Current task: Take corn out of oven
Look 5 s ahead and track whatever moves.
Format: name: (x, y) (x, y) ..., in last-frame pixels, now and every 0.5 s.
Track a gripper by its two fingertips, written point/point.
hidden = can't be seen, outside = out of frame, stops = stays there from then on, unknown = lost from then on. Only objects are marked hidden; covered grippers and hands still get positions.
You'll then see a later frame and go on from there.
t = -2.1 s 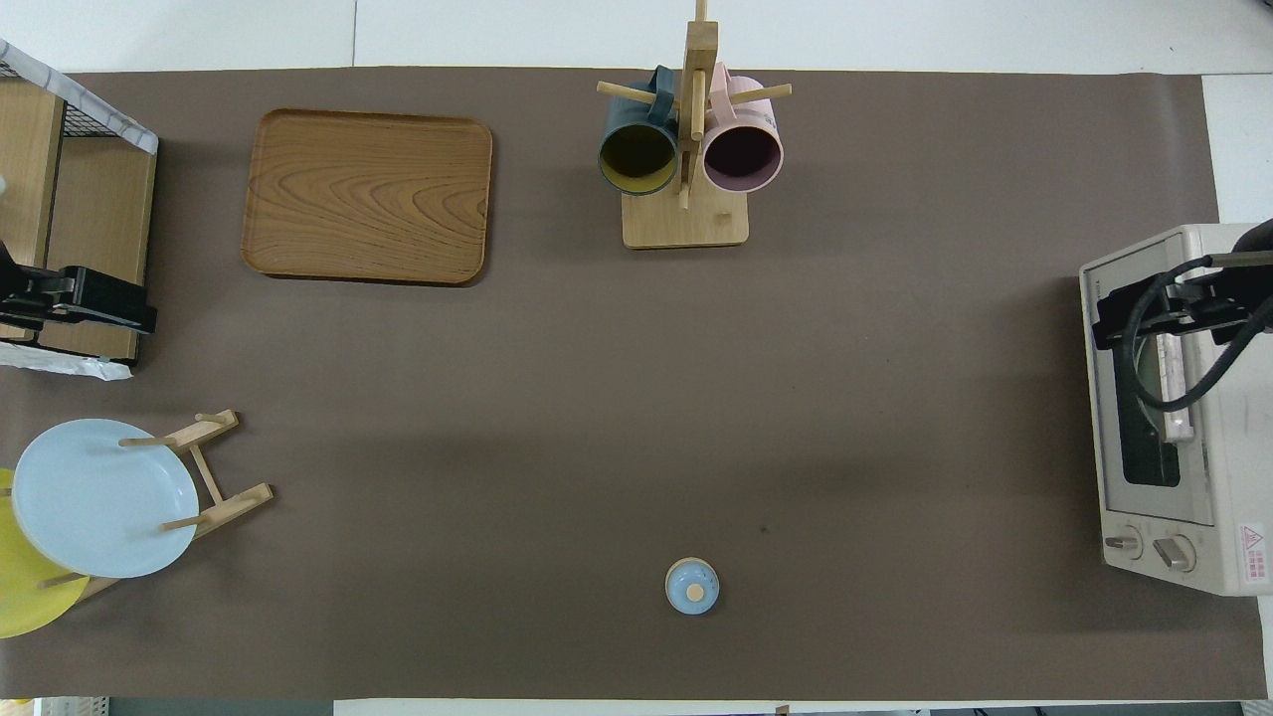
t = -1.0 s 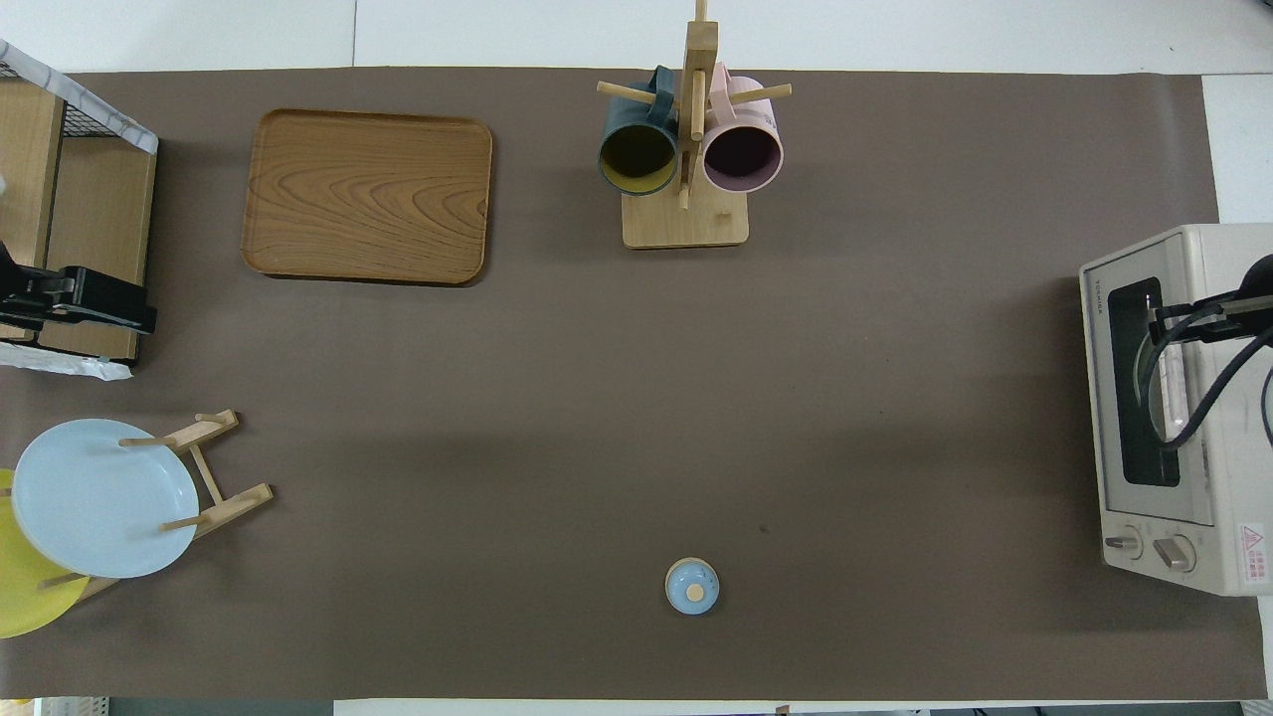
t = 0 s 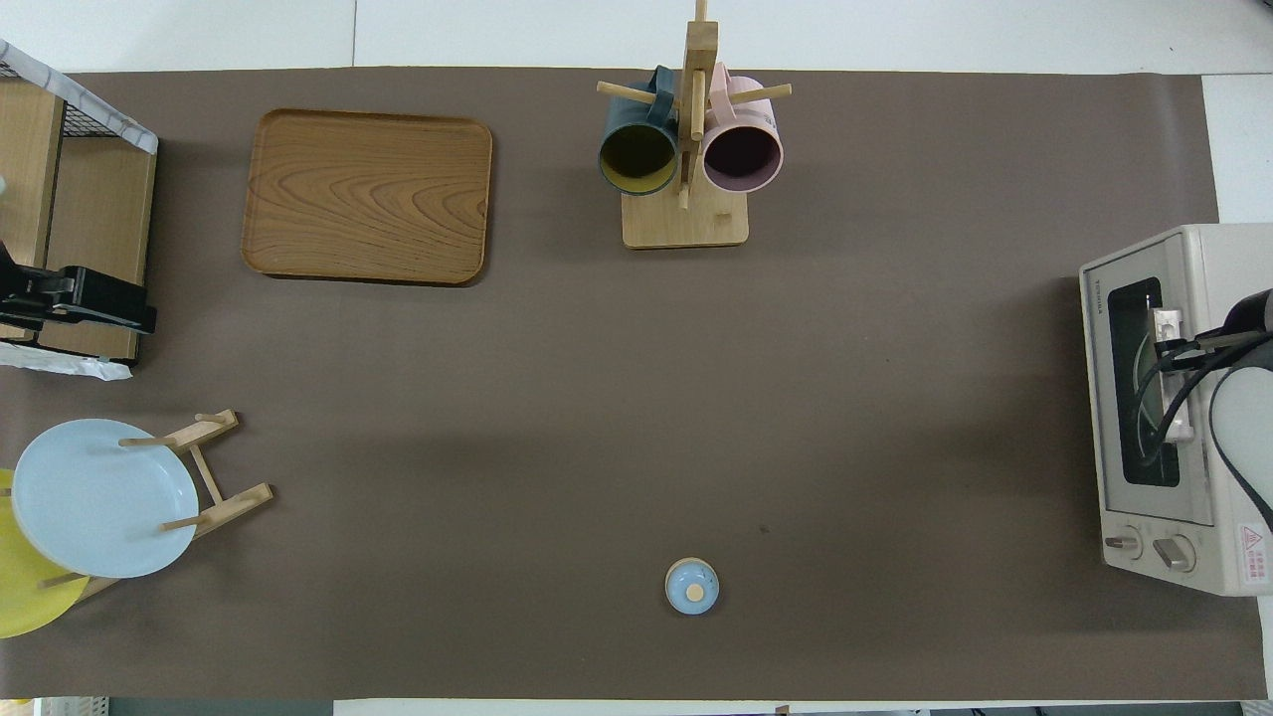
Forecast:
toaster oven door: (1148, 380) (1146, 380) (1114, 382) (1074, 386) (1043, 388) (1030, 390) stops
robot's right gripper: (1178, 359)/(1177, 360) (1171, 360)/(1170, 360) (1104, 361)/(1103, 361) (1038, 364)/(1037, 364) (973, 363)/(972, 363) (960, 370)/(960, 370) (959, 371)/(958, 371) (979, 353)/(975, 353) (1072, 366)/(1044, 367) (1065, 385)/(1040, 384) (1067, 391)/(1043, 391)

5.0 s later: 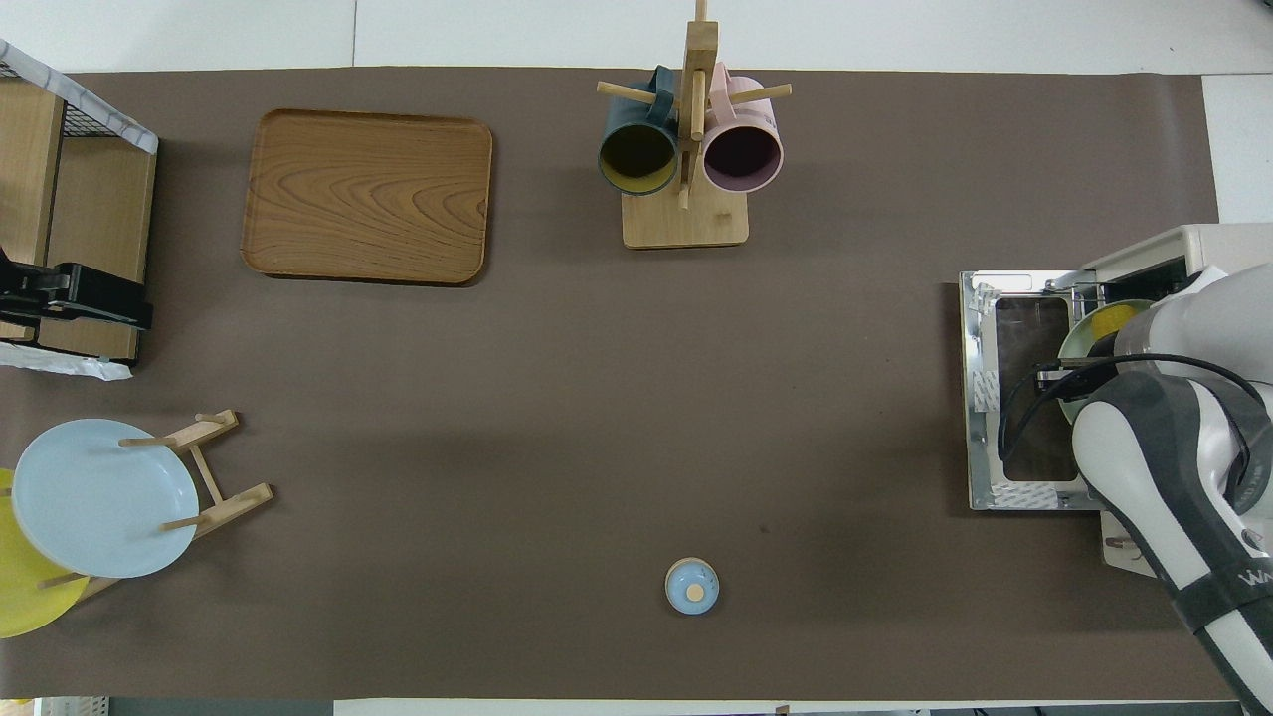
light green plate: (1130, 374) (1133, 370) (1126, 382) (1032, 379) hidden (698, 414) (685, 416) stops
yellow corn cob: (1126, 370) (1131, 368) (1138, 378) hidden hidden (722, 424) (705, 427) stops
robot's left gripper: (137, 313)/(29, 312) (136, 307)/(27, 306) (137, 306)/(28, 305) (157, 304)/(52, 302) (177, 306)/(74, 298) (183, 308)/(84, 293) (192, 307)/(97, 288) (204, 309)/(112, 286) (345, 308)/(268, 280) (508, 319)/(435, 291) (627, 336)/(555, 314)
robot's right gripper: (1067, 391)/(1043, 391) (1073, 396)/(1057, 397) (1055, 394)/(1050, 395) (974, 392)/(972, 392) (806, 393)/(803, 393) (636, 417)/(634, 417) (615, 416)/(612, 416) (656, 391)/(596, 387) (829, 395)/(819, 394) (914, 425)/(913, 425) (932, 430)/(931, 430)

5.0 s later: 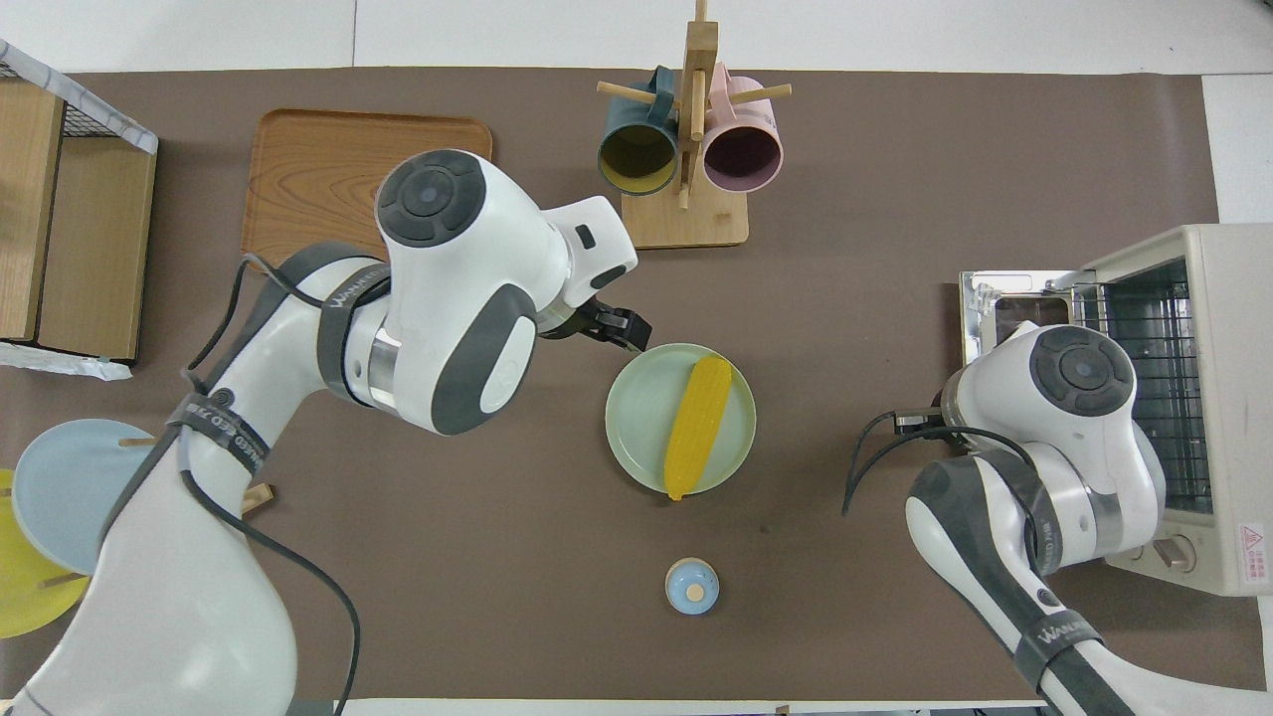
toaster oven door: (1028, 390) (1028, 390) (1028, 390) (1028, 390) (1034, 390) (1079, 384) (1138, 380) stops
yellow corn cob: (698, 424) (698, 424) (698, 424) (698, 424) (698, 425) (684, 420) (619, 375) (505, 289) (418, 216) (390, 185) (386, 176)
robot's left gripper: (621, 335)/(549, 312) (700, 368)/(630, 348) (719, 402)/(650, 384) (721, 405)/(653, 388) (724, 414)/(658, 398) (704, 402)/(666, 393) (643, 349)/(601, 344) (488, 262)/(445, 262) (432, 192)/(393, 196) (400, 165)/(362, 168) (403, 154)/(366, 157)
robot's right gripper: (929, 430)/(928, 430) (962, 433)/(961, 433) (962, 433)/(961, 433) (962, 433)/(962, 433) (969, 433)/(968, 433) (1048, 414)/(1047, 414) (1159, 402)/(1158, 403) (1200, 392)/(1199, 392) (1139, 375)/(1131, 377) (1109, 363)/(1083, 367) (1149, 357)/(1053, 372)

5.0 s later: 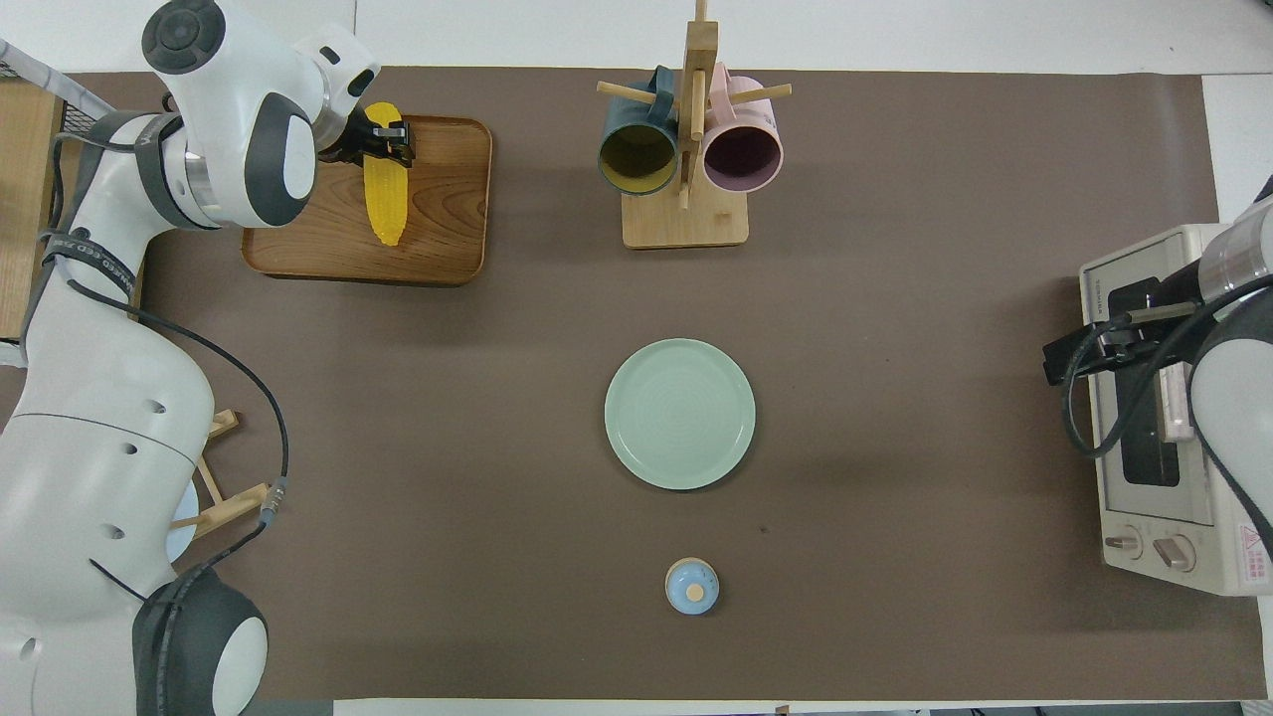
robot's left gripper: (402, 154)/(365, 156) (407, 145)/(340, 147) (355, 138)/(277, 141) (251, 185)/(157, 191) (174, 291)/(69, 300) (176, 349)/(74, 359) (191, 332)/(89, 340) (201, 321)/(102, 329) stops
robot's right gripper: (1153, 357)/(1055, 372) (1166, 356)/(1068, 370) (1185, 338)/(1084, 350) stops

